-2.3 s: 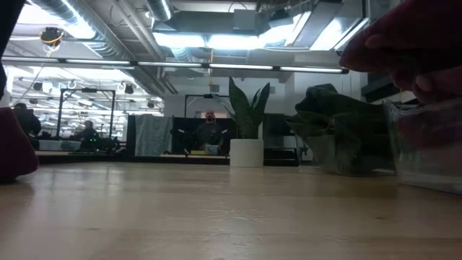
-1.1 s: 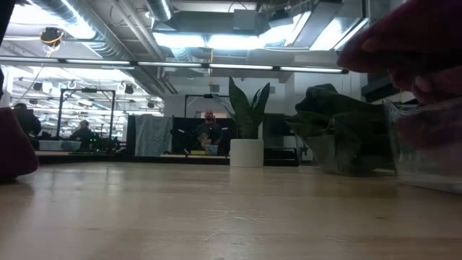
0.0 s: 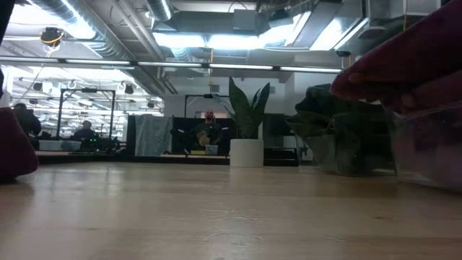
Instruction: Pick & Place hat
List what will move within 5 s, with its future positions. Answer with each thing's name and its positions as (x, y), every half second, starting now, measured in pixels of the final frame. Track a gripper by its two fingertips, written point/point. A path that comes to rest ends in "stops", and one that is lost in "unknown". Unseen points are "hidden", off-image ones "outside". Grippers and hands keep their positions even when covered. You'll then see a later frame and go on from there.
maroon baseball cap: (406, 61) (404, 60) (402, 55) (403, 37) (420, 34) (424, 64) (425, 75) stops

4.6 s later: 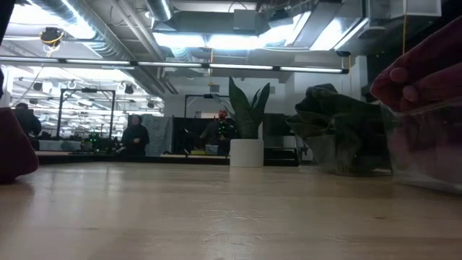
robot's right gripper: outside outside outside outside/(337, 17) (346, 29)/(341, 44) (349, 86)/(349, 92) (351, 80)/(349, 87) stops

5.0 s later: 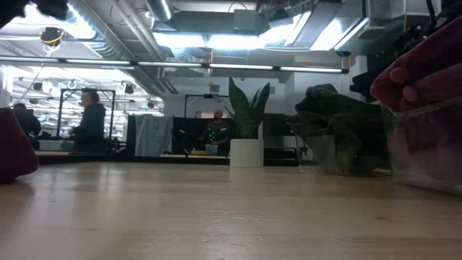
maroon baseball cap: (12, 144) (16, 147) (21, 149) (48, 151) (163, 156) (232, 160) (232, 160) (238, 160) (251, 161) (252, 161) (242, 159)
robot's left gripper: outside outside outside (20, 190)/outside (233, 152)/(244, 144) (254, 87)/(249, 87) (212, 101)/(201, 97) (200, 153)/(176, 157) (210, 186)/(184, 190) (193, 191)/(188, 192) (185, 172)/(185, 172)

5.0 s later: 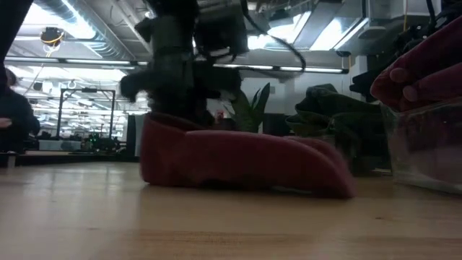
maroon baseball cap: (242, 159) (275, 111) (308, 64) (352, 37) (399, 15) hidden hidden hidden (440, 48) (437, 51) (436, 52)
robot's left gripper: (185, 172)/(185, 172) (238, 92)/(238, 92) (273, 28)/(273, 28) outside outside outside outside outside (450, 36)/(451, 35) (441, 46)/(453, 37) (444, 26)/outside

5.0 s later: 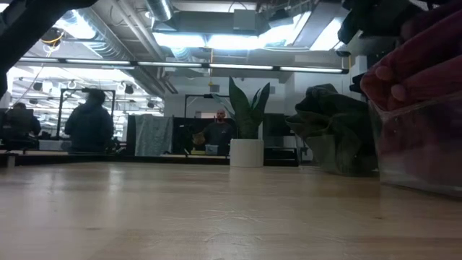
robot's left gripper: (444, 26)/outside outside outside (215, 15)/(212, 11) (149, 64)/(138, 59) (134, 76)/(119, 72) (132, 64)/(121, 59) (120, 58)/(105, 51) stops

